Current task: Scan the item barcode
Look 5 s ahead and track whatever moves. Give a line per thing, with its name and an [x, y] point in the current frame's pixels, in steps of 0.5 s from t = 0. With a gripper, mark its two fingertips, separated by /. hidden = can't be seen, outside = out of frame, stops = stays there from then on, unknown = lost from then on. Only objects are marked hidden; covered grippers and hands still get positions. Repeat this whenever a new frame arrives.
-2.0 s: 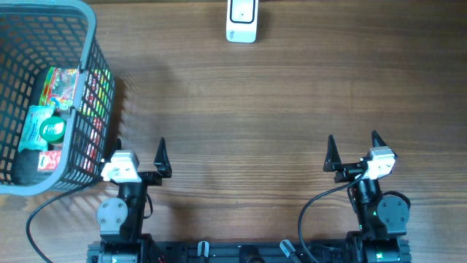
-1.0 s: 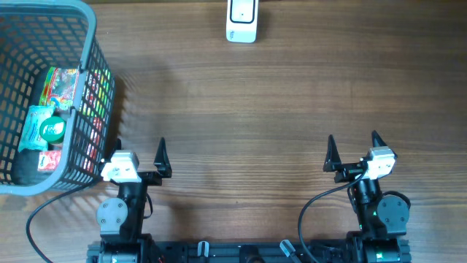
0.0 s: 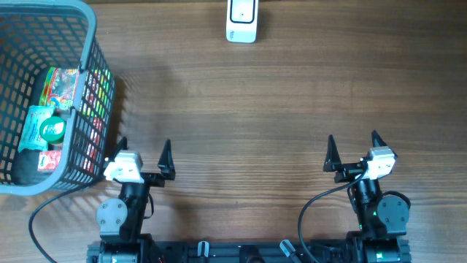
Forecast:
green-lidded jar: [53, 130] [53, 130] hidden [53, 130] [53, 130] [54, 131] [56, 134] [54, 137] [53, 139] [53, 141] [46, 130]
robot's left gripper: [126, 137]/[167, 140] [137, 118]/[177, 126] [125, 59]/[171, 63] outside/[22, 61] outside/[38, 78] [12, 122]/[55, 110] [23, 120]/[64, 114] [24, 120]/[65, 113] [18, 119]/[60, 109] [46, 139]/[81, 128] [52, 137]/[74, 131]

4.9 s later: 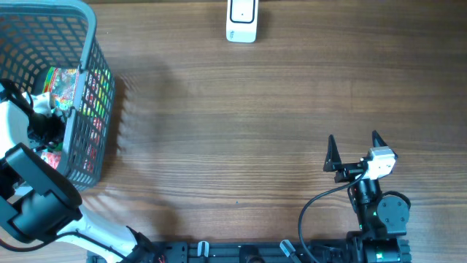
green-lidded jar: [53, 140] [20, 88] [139, 53] [256, 105] [260, 117] stops
robot's left gripper: [53, 138]/[74, 132] outside/[19, 63] [142, 36]/[169, 45] [253, 94]/[273, 98] [257, 109]/[277, 112] [250, 111]/[284, 114] [200, 32]/[254, 42] outside/[18, 51] [59, 123]/[72, 90] [67, 109]/[78, 79] [77, 93]/[82, 81]

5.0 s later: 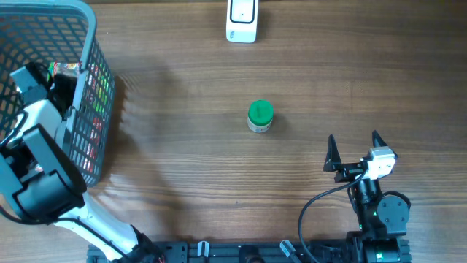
Haribo candy bag: [76, 88] [76, 108] [34, 80] [161, 79] [208, 87] [246, 96] [268, 109] [290, 122] [303, 129] stops
robot's left gripper: [77, 93]/[82, 81] [72, 109]/[72, 109] [9, 80]/[9, 80] [161, 79]/[161, 79] [223, 90]/[223, 90] [262, 77]/[262, 77] [299, 103]/[299, 103] [305, 112]/[319, 116] [301, 70]/[336, 79] [168, 52]/[217, 51] outside/[18, 67]

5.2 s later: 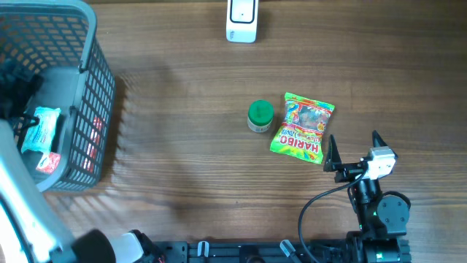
teal wipes packet: [41, 130] [41, 130] hidden hidden hidden hidden hidden [193, 105] [208, 120] [219, 121] [226, 126]
small red and white packet: [48, 163] hidden hidden hidden [50, 157] hidden hidden hidden [63, 161] stops
long red sachet: [93, 144] [93, 144] [93, 144] [93, 144] [94, 143] [98, 144] [104, 145] [108, 145] hidden [108, 145] [108, 145]
grey plastic basket: [47, 97] [47, 97] [47, 97] [47, 97] [49, 97] [53, 97] [57, 98] stops
robot's left gripper: outside/[30, 79] [14, 140]/[53, 122] [23, 130]/[62, 126] [22, 130]/[59, 132] [38, 127]/[38, 127] [46, 89]/[47, 89] [110, 59]/[110, 59] [217, 124]/[217, 124] [203, 124]/[203, 124] [227, 123]/[231, 123] [217, 100]/[255, 102]

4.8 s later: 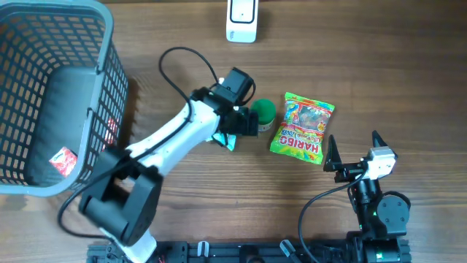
small red and white packet: [63, 161] hidden [63, 161] [63, 161] [65, 162] [44, 145] [64, 84] [115, 95] [166, 105] [207, 114] [207, 114]
robot's left gripper: [222, 124]/[256, 127] [130, 63]/[178, 53] [12, 128]/[39, 88] [47, 164]/[70, 136] [54, 173]/[71, 152] [54, 154]/[54, 154] [104, 56]/[104, 56] [203, 89]/[203, 89] [200, 111]/[222, 109] [138, 38]/[188, 23] [17, 127]/[42, 84]

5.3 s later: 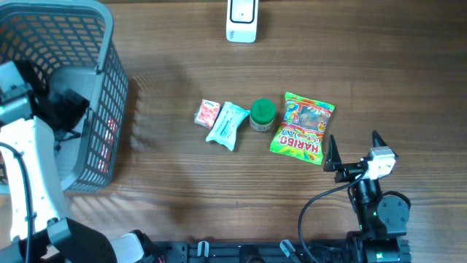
long red sachet: [108, 145] [108, 145] [104, 150] [99, 155] [86, 153] [85, 153] [90, 156] [72, 129] [95, 89] [197, 99] [231, 104]
robot's left gripper: [53, 136]/[82, 105] [81, 140]/[86, 137] [114, 131]/[114, 131] [100, 144]/[100, 144] [61, 146]/[92, 123] [62, 152]/[95, 131] [81, 142]/[94, 134] [83, 134]/[83, 134] [41, 29]/[41, 29] [236, 90]/[236, 90] [249, 92]/[249, 92]

